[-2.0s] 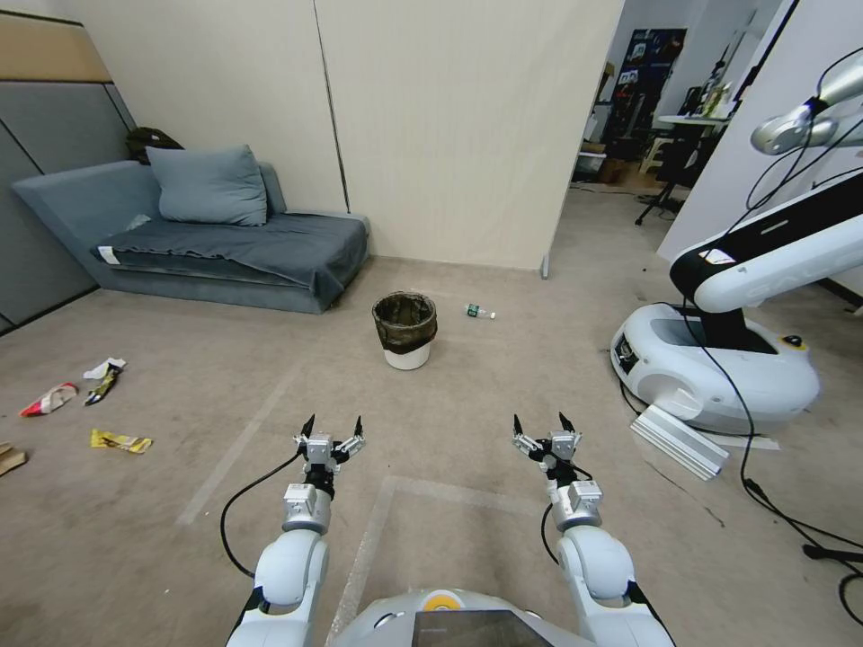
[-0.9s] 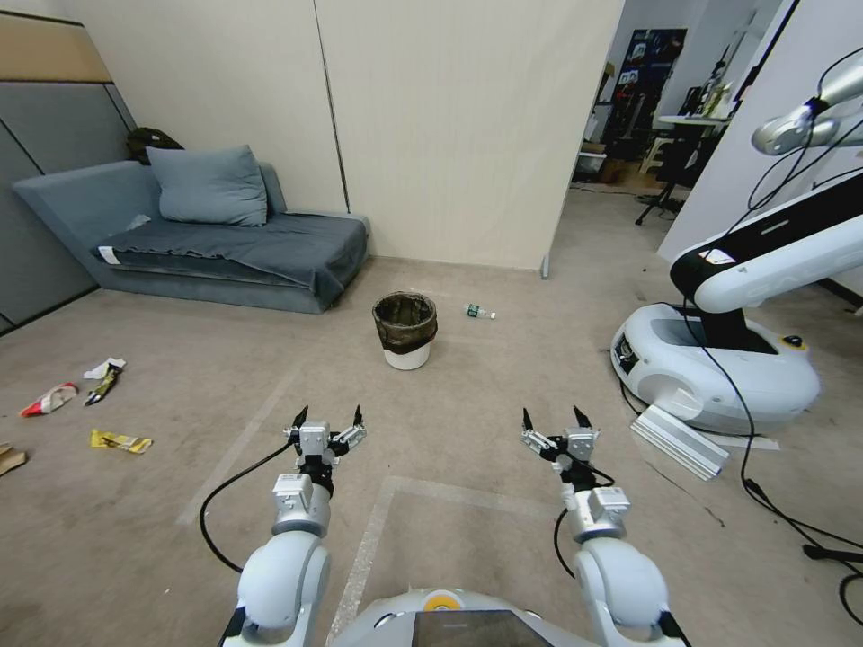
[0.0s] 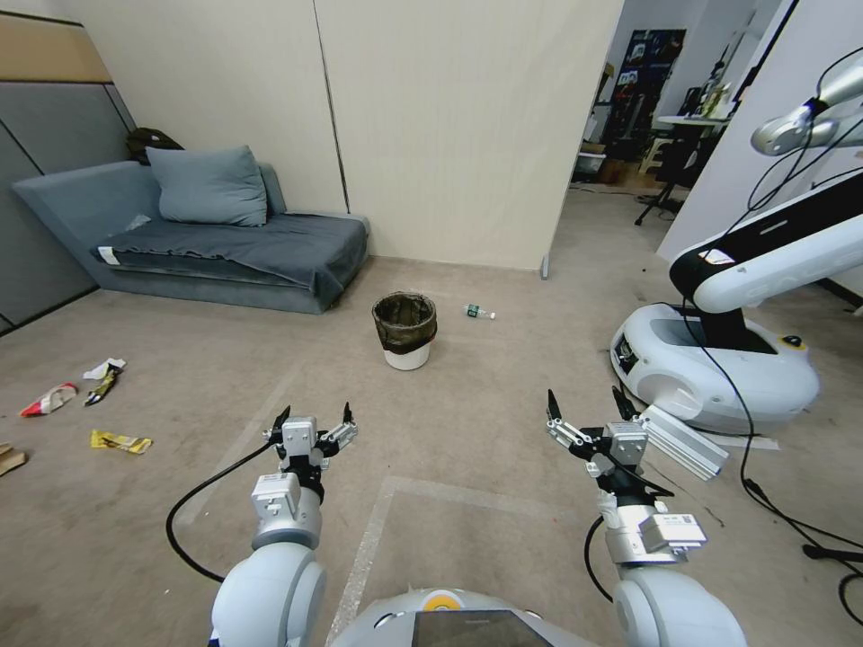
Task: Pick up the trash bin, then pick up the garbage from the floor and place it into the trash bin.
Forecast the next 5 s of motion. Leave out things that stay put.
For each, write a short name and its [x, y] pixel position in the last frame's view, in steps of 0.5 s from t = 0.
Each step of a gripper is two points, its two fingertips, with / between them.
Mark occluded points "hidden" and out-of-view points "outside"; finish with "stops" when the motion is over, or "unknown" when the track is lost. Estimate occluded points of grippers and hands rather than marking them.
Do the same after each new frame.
white trash bin with black liner: [405, 330] [405, 333] [403, 346] [401, 358] [400, 374] [398, 390] [396, 408] [395, 427] [394, 445] [393, 460] [392, 470]
plastic bottle with green label: [479, 311] [479, 314] [482, 323] [484, 332] [486, 343] [488, 354] [492, 367] [495, 378] [498, 390] [501, 399] [503, 406]

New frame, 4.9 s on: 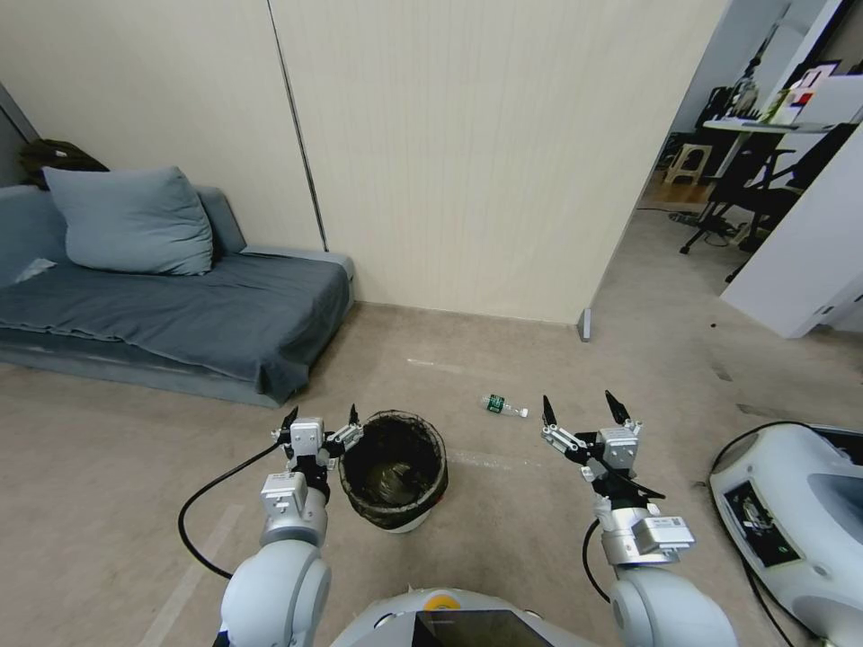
white trash bin with black liner: [392, 470] [392, 470] [392, 470] [392, 470] [391, 470] [398, 485] [399, 482] [385, 472] [376, 440] [375, 432] [375, 431]
robot's left gripper: [298, 409]/[354, 406] [318, 434]/[368, 429] [320, 453]/[366, 449] [322, 464]/[366, 460] [332, 477]/[373, 473] [346, 479]/[367, 476] [354, 478]/[360, 477] [344, 465]/[346, 465] [324, 422]/[324, 422] [320, 415]/[321, 415] [319, 413]/[320, 413]

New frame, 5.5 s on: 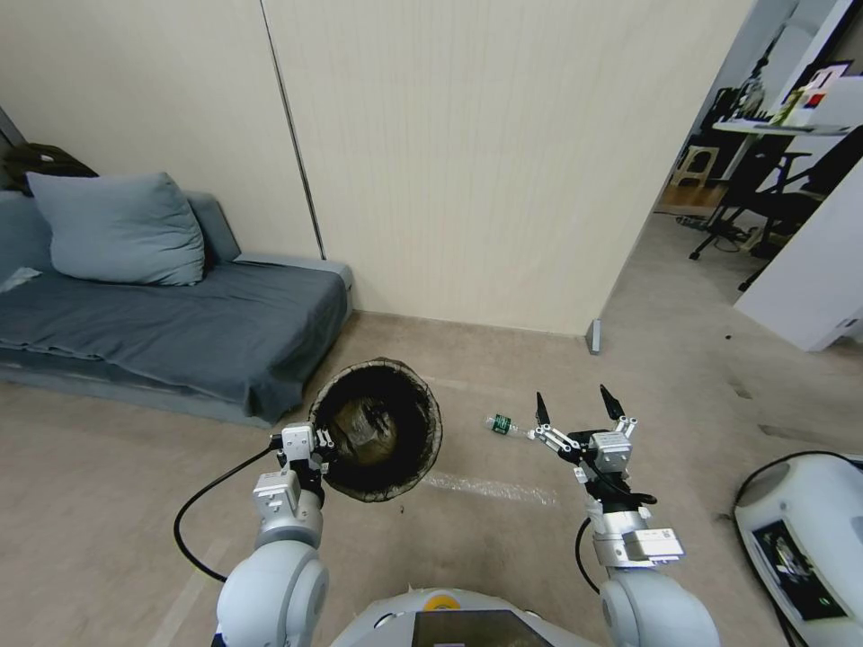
plastic bottle with green label: [508, 427] [511, 438] [515, 448] stops
robot's right gripper: [597, 389]/[535, 396] [596, 389]/[535, 397] [586, 390]/[526, 401] [576, 396]/[527, 411] [566, 406]/[529, 426] [557, 421]/[528, 446] [541, 439]/[517, 467] [544, 441]/[521, 466] [545, 429]/[522, 450] [528, 434]/[505, 454] [535, 441]/[512, 458]

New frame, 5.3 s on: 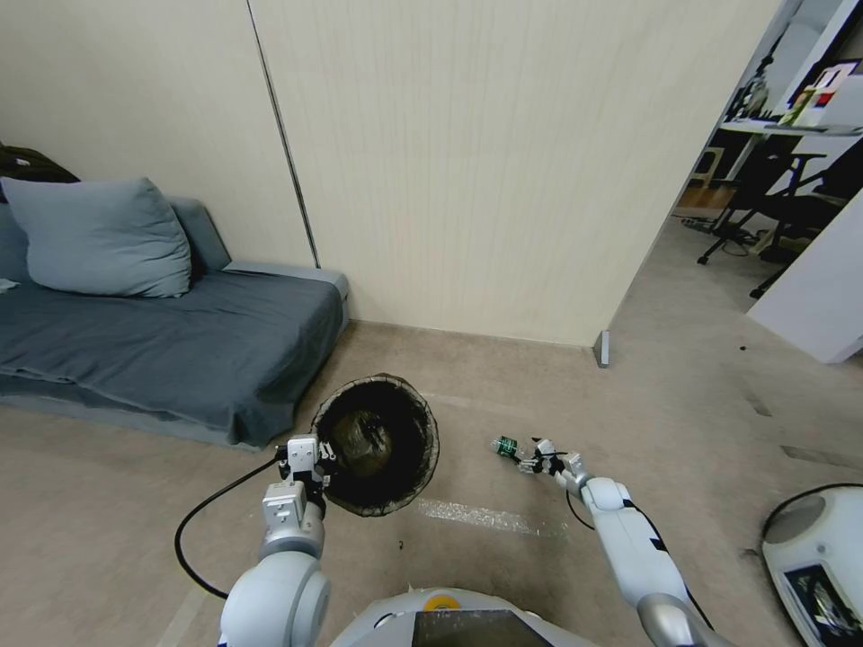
robot's right gripper: [529, 441]/[508, 456] [513, 447]/[504, 452] [509, 455]/[509, 456] [511, 457]/[511, 457] [510, 447]/[510, 447] [512, 444]/[512, 444] [519, 443]/[512, 447] [524, 439]/[504, 451] [528, 441]/[503, 454] [525, 444]/[500, 455] [515, 455]/[498, 461]

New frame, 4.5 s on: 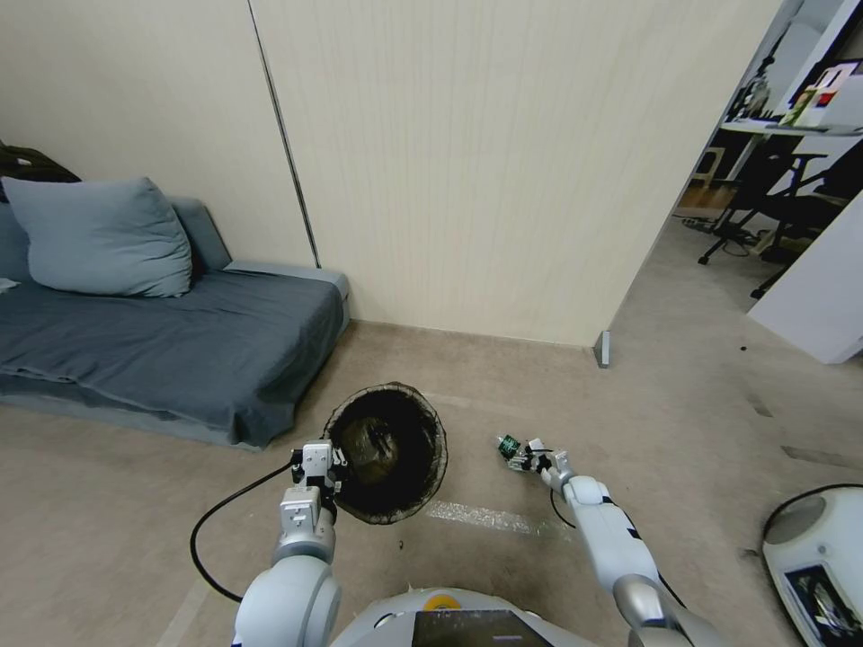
white trash bin with black liner: [384, 453] [384, 455] [388, 455] [395, 459] [406, 466] [416, 473] [424, 476] [423, 476] [418, 470] [414, 464] [409, 461]
plastic bottle with green label: [515, 452] [511, 451] [511, 444] [498, 432] [461, 428] [428, 429] [415, 445] [417, 448] hidden hidden hidden
robot's left gripper: [332, 432]/[333, 432] [333, 433]/[334, 433] [337, 433]/[338, 433] [348, 442]/[349, 442] [358, 446]/[359, 446] [368, 449]/[368, 449] [377, 453]/[378, 453] [375, 451]/[376, 451] [369, 446]/[370, 446] [366, 444]/[367, 444] [357, 440]/[358, 440]
robot's right gripper: [525, 444]/[500, 455] [515, 455]/[498, 461] [511, 455]/[505, 457] [505, 412]/[498, 415] [467, 385]/[458, 392] [415, 436]/[407, 446] [411, 447]/[403, 455] [417, 445]/[401, 462] [429, 444]/[398, 478] [436, 424]/[398, 462] [523, 375]/[468, 395]

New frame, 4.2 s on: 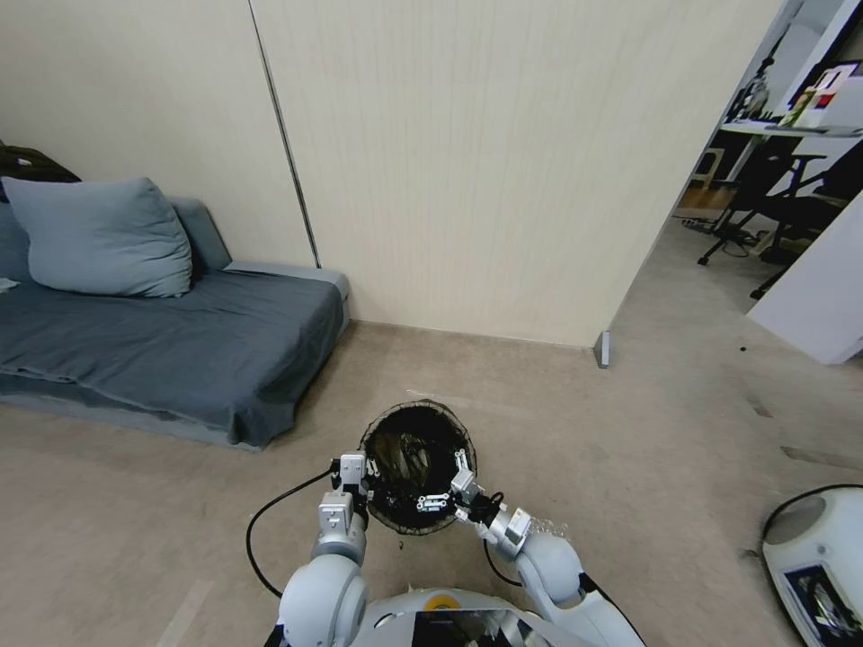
white trash bin with black liner: [417, 466] [412, 463] [407, 459] stops
robot's left gripper: [369, 444]/[369, 444] [361, 441]/[362, 441] [358, 438]/[359, 438] stops
robot's right gripper: [431, 444]/[399, 481] [449, 399]/[405, 437] [542, 378]/[485, 390] [545, 389]/[489, 399] [546, 399]/[491, 408] [542, 399]/[488, 408] [537, 400]/[483, 410] stops

